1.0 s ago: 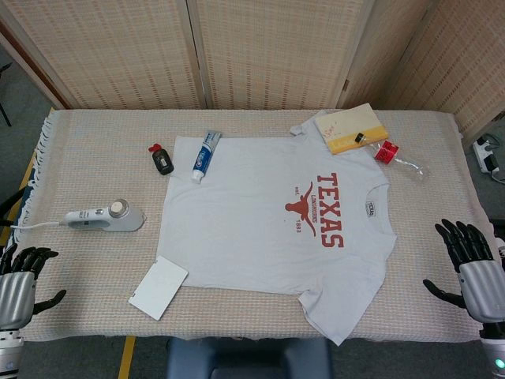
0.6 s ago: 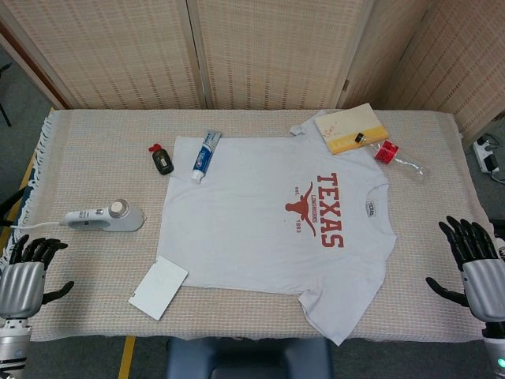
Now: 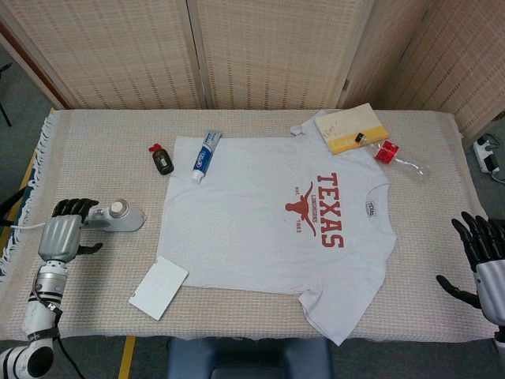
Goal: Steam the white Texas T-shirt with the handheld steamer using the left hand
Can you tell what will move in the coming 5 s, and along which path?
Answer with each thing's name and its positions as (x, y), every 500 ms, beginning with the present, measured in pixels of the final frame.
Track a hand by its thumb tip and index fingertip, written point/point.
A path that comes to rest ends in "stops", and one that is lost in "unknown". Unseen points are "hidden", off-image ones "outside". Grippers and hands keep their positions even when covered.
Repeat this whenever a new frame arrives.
white handheld steamer: (107, 217) (107, 217) (107, 217) (115, 215) (143, 215) (201, 227) (222, 228) (210, 222) (168, 203) (166, 199) (198, 212)
left robot hand: (102, 245)/(99, 203) (99, 227)/(97, 197) (102, 223)/(98, 205) (110, 221)/(107, 206) (137, 220)/(134, 203) (192, 230)/(194, 213) (213, 229)/(215, 213) (202, 223)/(204, 208) (163, 207)/(161, 191) (162, 204)/(160, 188) (192, 216)/(192, 199)
right robot hand: (437, 276)/(452, 220) (436, 275)/(451, 219) (431, 275)/(444, 219) (410, 276)/(404, 234) (395, 280)/(373, 250) (373, 284)/(349, 260) (354, 283)/(330, 263) (351, 284)/(328, 265) stops

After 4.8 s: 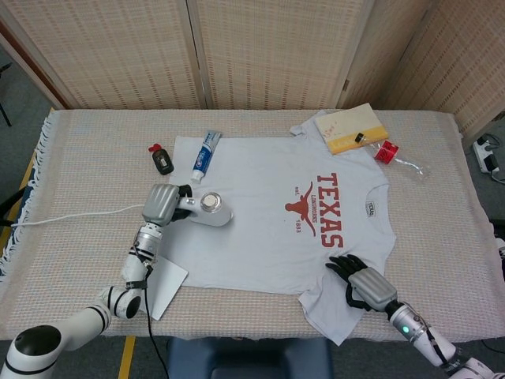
white handheld steamer: (196, 208) (200, 218) (193, 225) (161, 221) (193, 233) (220, 244) (182, 227) (141, 215) (121, 211) stops
left robot hand: (191, 212)/(190, 196) (193, 220)/(194, 205) (185, 226)/(187, 210) (153, 224)/(153, 208) (184, 235)/(186, 219) (212, 245)/(216, 229) (175, 229)/(176, 213) (135, 219)/(133, 203) (117, 217)/(111, 191) (113, 222)/(103, 179) (95, 239)/(82, 193)
right robot hand: (350, 284)/(326, 265) (350, 284)/(326, 265) (349, 284)/(326, 265) (348, 284)/(324, 264) (350, 283)/(326, 264) (351, 283)/(327, 265) (349, 283)/(325, 264) (349, 281)/(325, 261) (355, 277)/(330, 255) (365, 270)/(344, 245) (384, 269)/(381, 228)

